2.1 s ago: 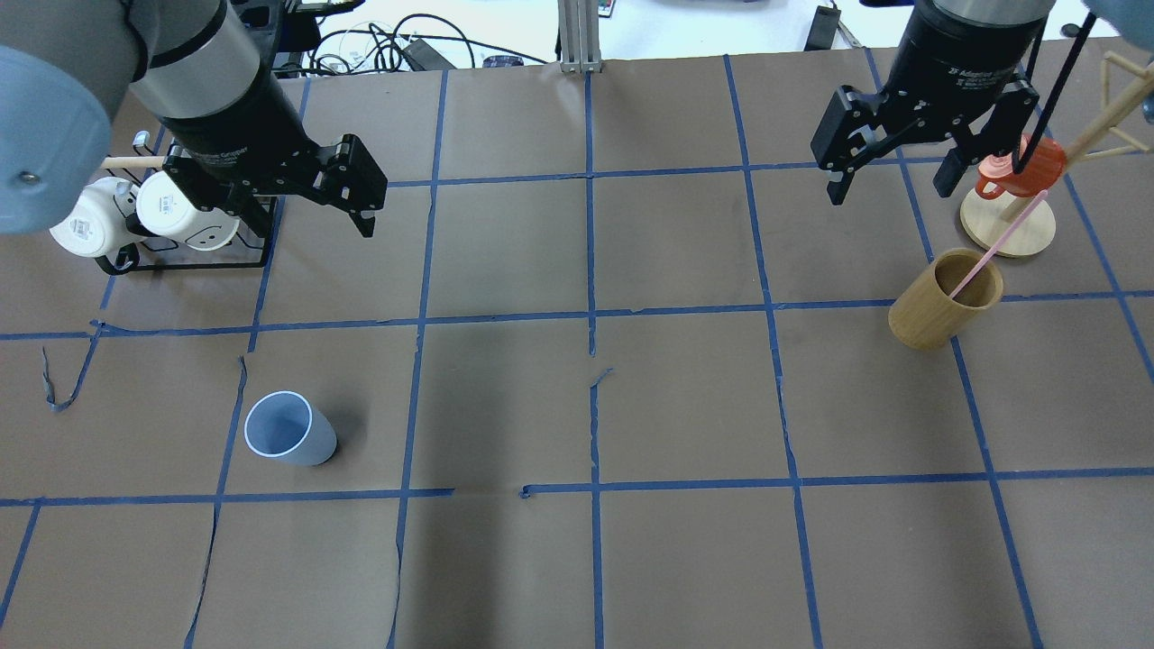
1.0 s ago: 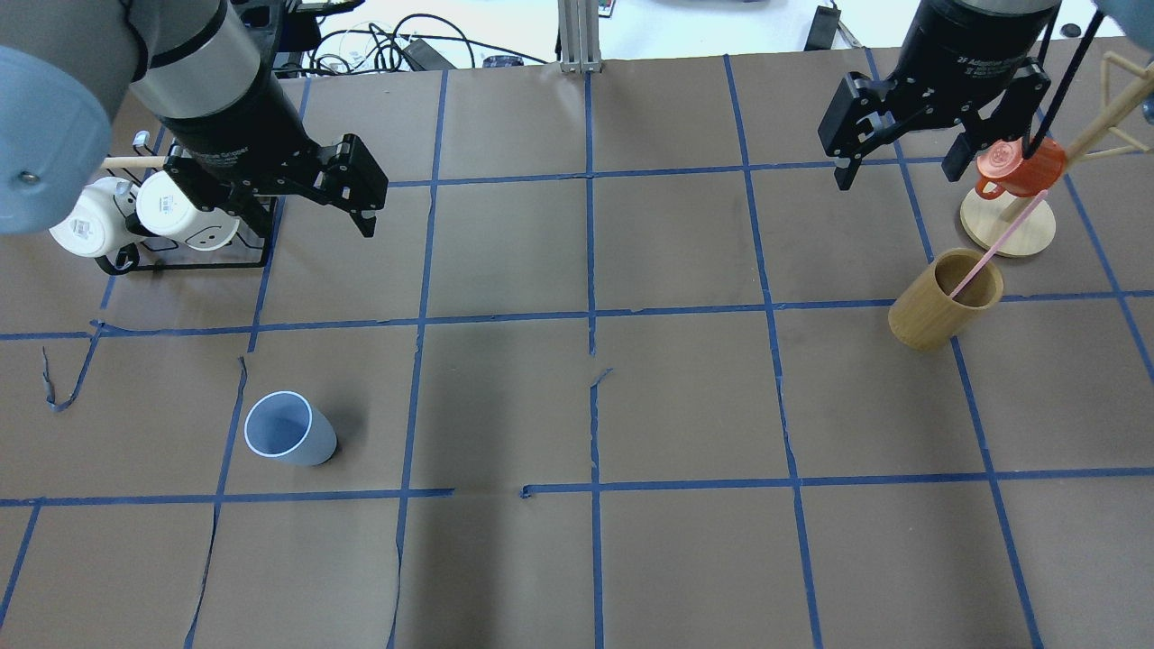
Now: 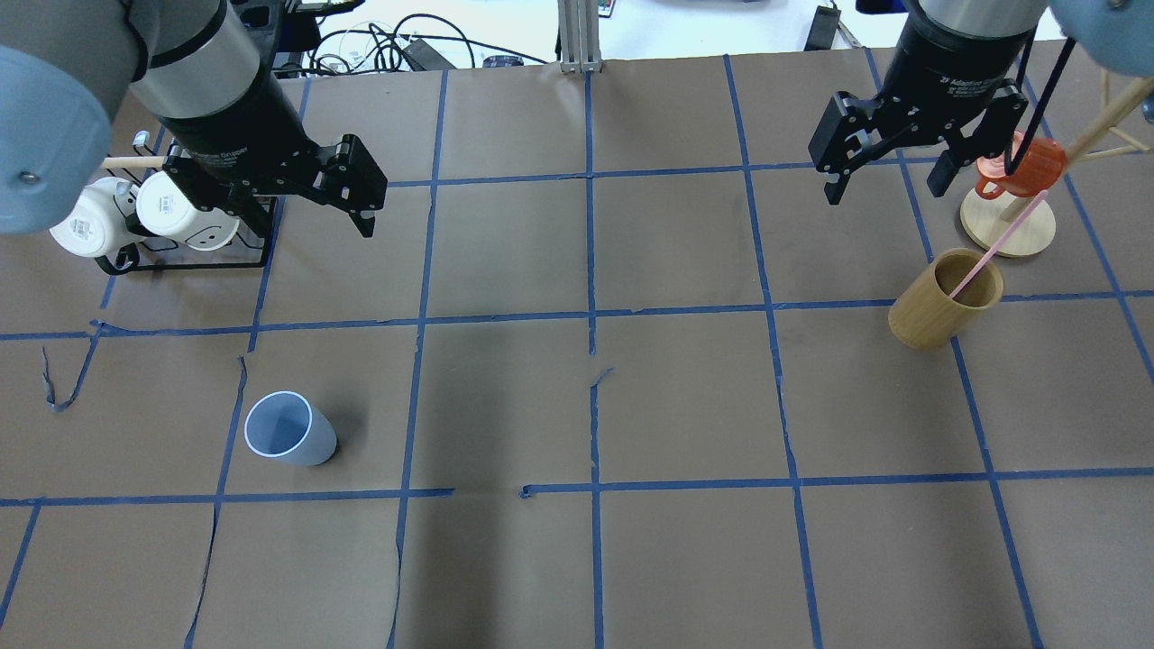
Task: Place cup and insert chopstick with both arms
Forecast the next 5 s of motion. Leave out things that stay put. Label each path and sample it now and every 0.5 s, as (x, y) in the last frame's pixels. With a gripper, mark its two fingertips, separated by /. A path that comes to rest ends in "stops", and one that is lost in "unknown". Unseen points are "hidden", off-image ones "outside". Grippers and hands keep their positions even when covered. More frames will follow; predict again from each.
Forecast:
robot's left gripper: (272, 230)/(367, 229) (272, 230)/(367, 229) (272, 230)/(367, 229) (273, 230)/(369, 229) (274, 239)/(368, 238) (246, 256)/(335, 257) (236, 310)/(318, 308) (262, 383)/(337, 380) (276, 421)/(345, 419) (294, 428)/(335, 429) (313, 420)/(317, 420)
robot's right gripper: (833, 198)/(928, 191) (832, 202)/(926, 196) (834, 180)/(929, 173) (832, 181)/(927, 174) (826, 188)/(919, 182) (821, 187)/(912, 182) (820, 174)/(910, 169) (823, 167)/(911, 161) (857, 179)/(945, 178) (877, 184)/(966, 186) (915, 202)/(1001, 215)

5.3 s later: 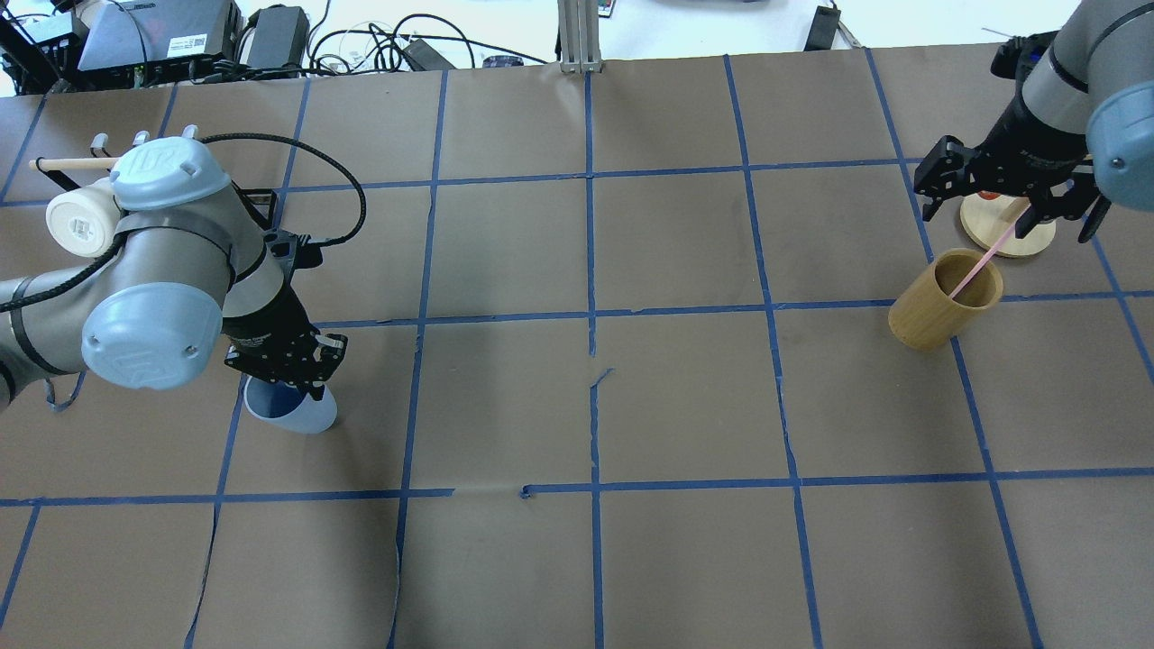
light blue cup: (290, 398) (406, 372) (522, 346) (616, 316) (612, 268) (609, 229) (608, 222) (606, 215) stops
robot's left gripper: (318, 394)/(322, 394) (416, 364)/(420, 363) (567, 336)/(571, 334) (646, 306)/(649, 304) (635, 275)/(638, 273) (626, 215)/(629, 214) (608, 207)/(612, 206) (600, 213)/(623, 207) (575, 207)/(638, 191) (545, 183)/(611, 166) (483, 193)/(560, 189)
robot's right gripper: (930, 214)/(1015, 231) (981, 226)/(1067, 244) (993, 219)/(1078, 235) (992, 212)/(1073, 229) (1006, 218)/(1050, 228) (1008, 216)/(1047, 224) (1018, 201)/(1053, 208) (1022, 199)/(1046, 204) (1027, 187)/(1041, 190) (1030, 175)/(1038, 177) (1039, 155)/(1048, 156)

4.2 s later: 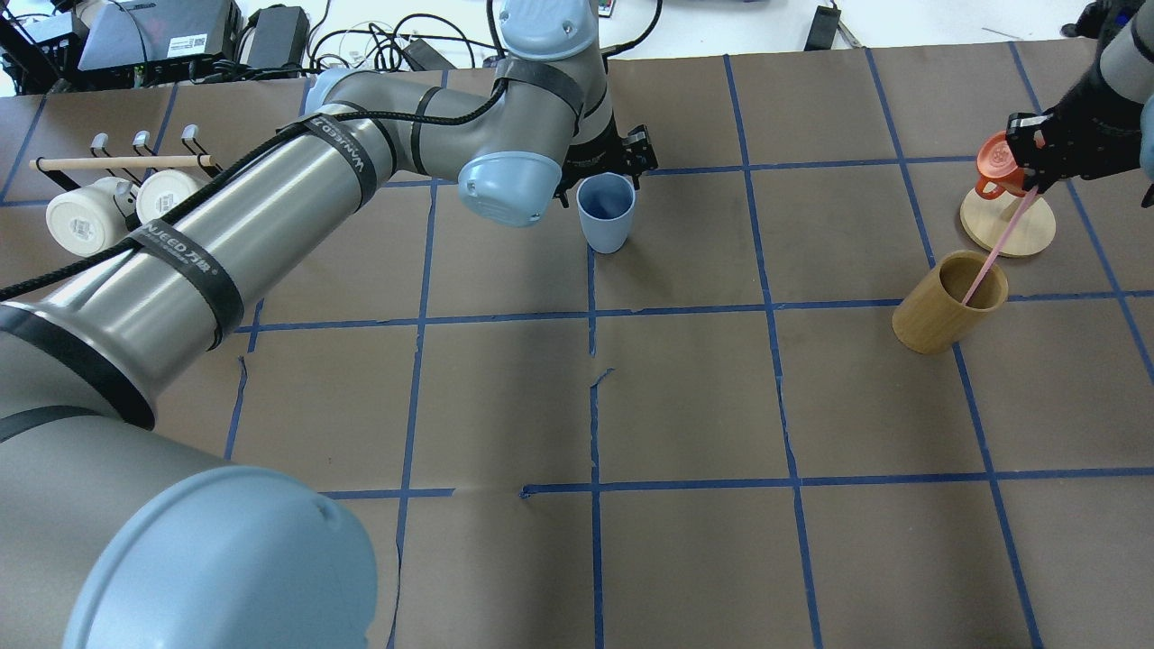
pink chopstick: (993, 254) (997, 245) (1003, 229) (1021, 190) (905, 155) (778, 124) (679, 110) (626, 112) (616, 138) (637, 186) (637, 186)
robot's left gripper: (567, 199)/(631, 182) (526, 178)/(597, 165) (439, 224)/(520, 222) (323, 246)/(412, 240) (272, 223)/(367, 213) stops
robot's right gripper: (1027, 182)/(1040, 185) (1032, 166)/(1040, 168) (1047, 142)/(1056, 143) (1071, 91)/(1081, 93) (977, 46)/(986, 46) (793, 42)/(801, 42) (677, 34)/(685, 34) (628, 45)/(636, 45) (615, 52)/(632, 53) (607, 58)/(678, 60) (690, 131)/(777, 131)

